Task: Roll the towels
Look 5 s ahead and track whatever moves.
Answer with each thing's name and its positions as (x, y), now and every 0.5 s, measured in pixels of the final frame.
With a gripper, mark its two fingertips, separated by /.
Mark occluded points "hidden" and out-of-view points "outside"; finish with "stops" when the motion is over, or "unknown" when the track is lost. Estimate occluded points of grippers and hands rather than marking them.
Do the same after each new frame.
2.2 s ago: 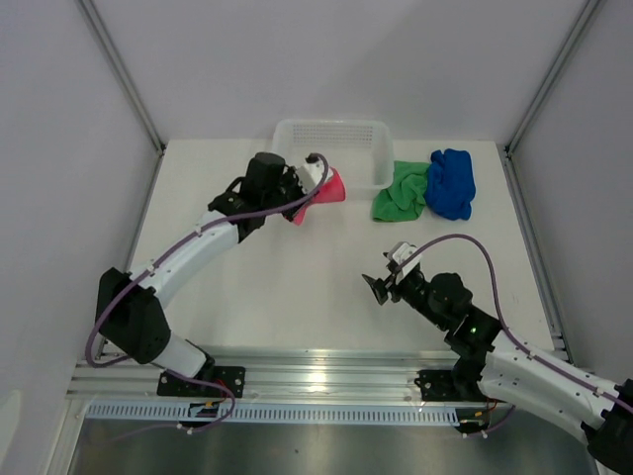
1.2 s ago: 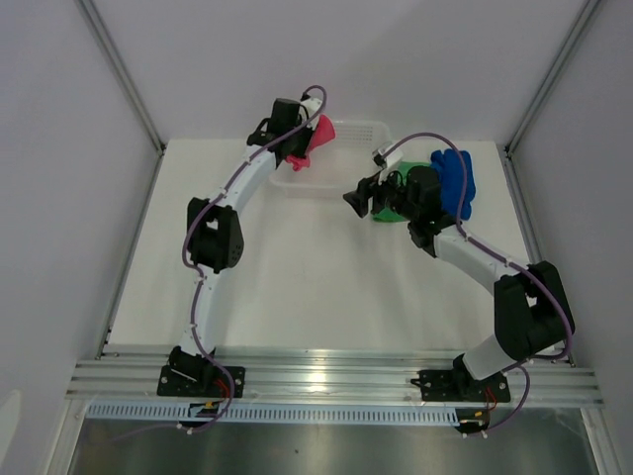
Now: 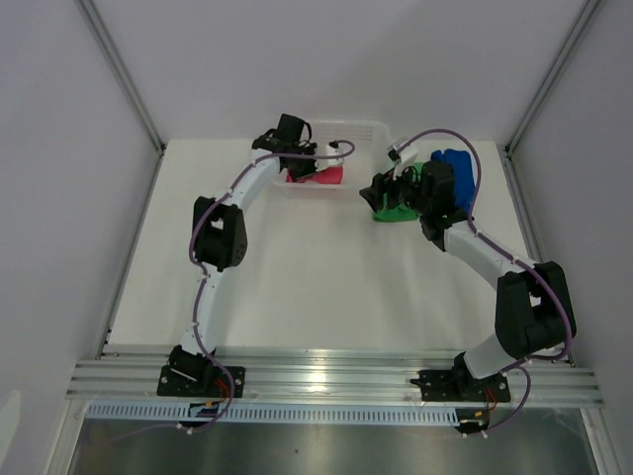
rolled pink towel: (315, 175) (309, 191) (309, 186) (304, 193) (299, 201) (298, 203) (298, 203) (298, 203) (298, 203) (298, 202) (298, 197)
white plastic basket: (331, 158) (327, 165) (326, 166) (322, 170) stops
robot's left gripper: (311, 172)/(312, 177) (305, 196)/(305, 200) (305, 186)/(307, 190) (304, 197)/(306, 201) (294, 201)/(296, 210) (292, 199)/(295, 214) (294, 196)/(296, 212) (297, 188)/(299, 205) (250, 154)/(256, 156) (236, 181)/(244, 183) (245, 177)/(255, 180)
robot's right gripper: (361, 191)/(379, 179) (367, 186)/(385, 175) (368, 177)/(386, 164) (369, 177)/(387, 164) (369, 177)/(387, 164) (369, 177)/(387, 163) (369, 178)/(388, 165) (368, 179)/(386, 165) (378, 157)/(393, 154) (391, 173)/(401, 173) (385, 193)/(394, 194)

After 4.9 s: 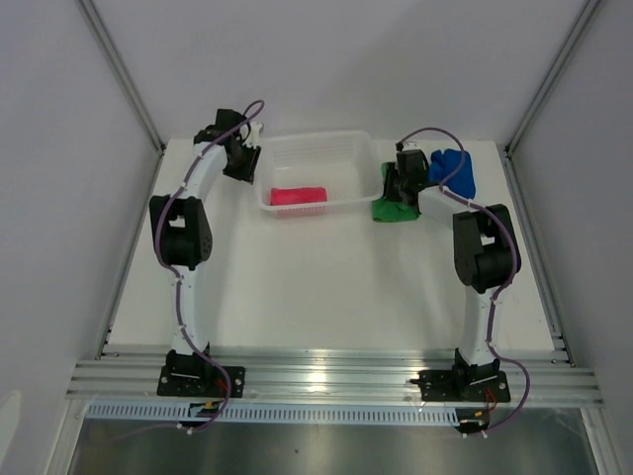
green towel: (401, 193) (401, 193) (401, 193) (399, 194) (374, 200) (341, 208) (311, 220) (301, 269) stops
robot's left gripper: (244, 180)/(254, 183) (245, 167)/(257, 170) (235, 152)/(251, 158) (225, 142)/(243, 149) (226, 155)/(243, 161) (204, 189)/(225, 198) (193, 186)/(218, 196) (226, 232)/(241, 243) (213, 288)/(223, 303) (216, 304)/(219, 308) (218, 296)/(218, 296)
robot's right gripper: (385, 193)/(395, 193) (383, 191)/(393, 192) (405, 158)/(424, 160) (402, 189)/(403, 190) (425, 131)/(425, 131) (445, 96)/(445, 96) (314, 145)/(314, 145) (396, 240)/(417, 240) (378, 257)/(397, 256) (377, 273)/(394, 274) (381, 269)/(384, 269)

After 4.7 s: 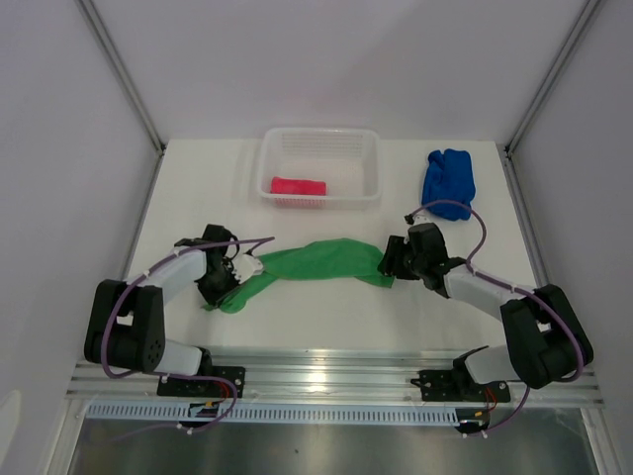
green towel: (302, 269) (307, 265) (316, 208) (322, 245) (326, 270) (325, 269) (324, 269) (322, 257) (319, 216) (322, 228) (326, 249)
robot's left gripper: (217, 305)/(217, 305) (216, 285)/(216, 285) (199, 205)/(199, 205) (212, 218)/(212, 218) (228, 273)/(228, 273) (229, 272)/(229, 272) (228, 275)/(228, 276) (226, 271)/(226, 271) (215, 198)/(215, 198) (223, 226)/(225, 230) (233, 297)/(235, 310)
robot's right gripper: (379, 267)/(394, 269) (383, 267)/(383, 267) (430, 182)/(430, 182) (426, 215)/(426, 215) (402, 252)/(411, 256) (411, 258)/(424, 263) (399, 280)/(405, 282) (420, 260)/(420, 260) (434, 173)/(434, 173) (431, 206)/(431, 206) (420, 258)/(420, 258)

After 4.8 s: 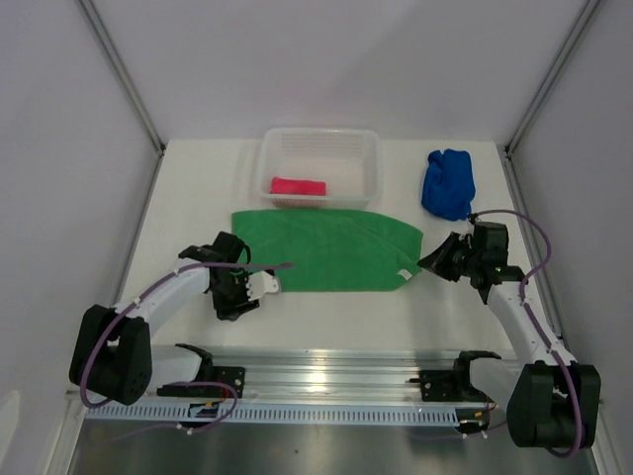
green towel: (326, 249) (325, 249) (324, 248) (324, 246) (328, 239) (312, 226) (316, 225) (315, 262) (314, 281) (312, 286) (310, 291)
robot's left gripper: (233, 305)/(235, 318) (233, 279)/(235, 295) (231, 288)/(231, 288) (212, 258)/(212, 258) (196, 212)/(196, 212) (189, 180)/(189, 180) (200, 229)/(200, 229) (203, 294)/(203, 294) (198, 315)/(198, 315) (200, 317)/(200, 317) (196, 321)/(201, 332)
robot's right gripper: (420, 261)/(420, 261) (420, 256)/(420, 256) (422, 257)/(422, 257) (432, 242)/(432, 242) (448, 198)/(448, 198) (437, 185)/(437, 185) (431, 237)/(431, 237) (417, 289)/(417, 289) (419, 302)/(419, 302) (416, 314)/(416, 314) (411, 314)/(424, 322)

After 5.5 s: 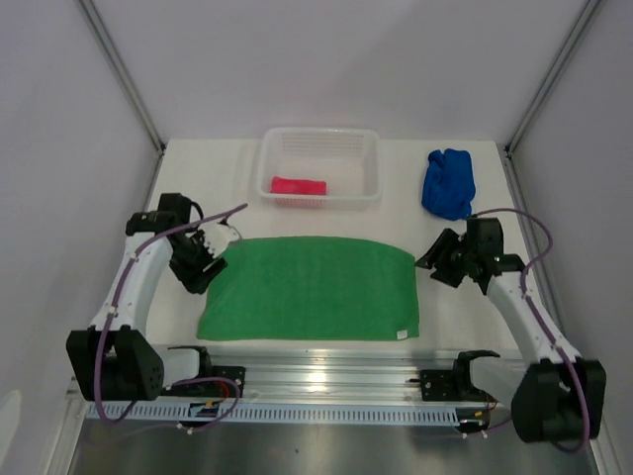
robot's left gripper: (191, 275)/(203, 292) (200, 239)/(215, 244) (215, 247)/(225, 253) (218, 243)/(224, 247) (222, 248)/(222, 248) stops
robot's right gripper: (416, 264)/(430, 274) (410, 247)/(419, 255) (402, 245)/(410, 252) (401, 250)/(402, 251) (395, 244)/(395, 244) (389, 240)/(399, 244) (390, 246)/(403, 251) (390, 253)/(390, 253) (370, 268)/(370, 268) (376, 233)/(386, 235) (396, 261)/(406, 270)

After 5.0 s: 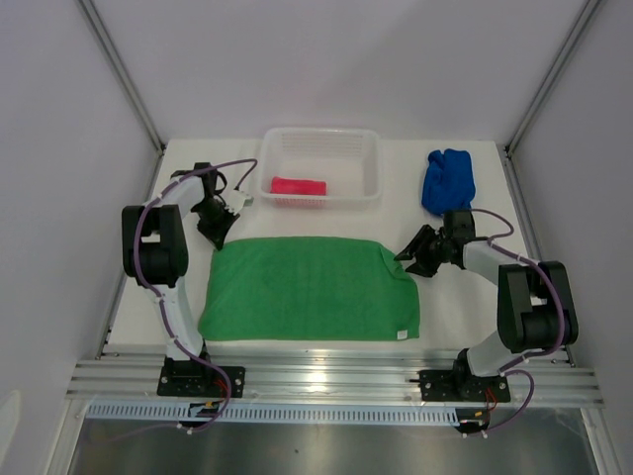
green towel: (310, 291) (310, 291) (309, 290) (310, 286) (314, 275) (315, 279) (315, 289) stops
robot's left gripper: (221, 249)/(221, 249) (220, 249)/(220, 249) (220, 248)/(220, 248) (217, 237)/(217, 237) (216, 225)/(216, 225) (214, 236)/(214, 236) (210, 272)/(210, 272) (205, 287)/(205, 287) (208, 304)/(208, 304) stops
robot's right gripper: (396, 258)/(406, 268) (395, 253)/(402, 262) (399, 258)/(399, 258) (407, 236)/(407, 236) (414, 221)/(414, 221) (422, 237)/(422, 237) (416, 271)/(416, 271) (422, 272)/(422, 272) (422, 285)/(422, 285) (424, 276)/(436, 279) (412, 285)/(412, 285)

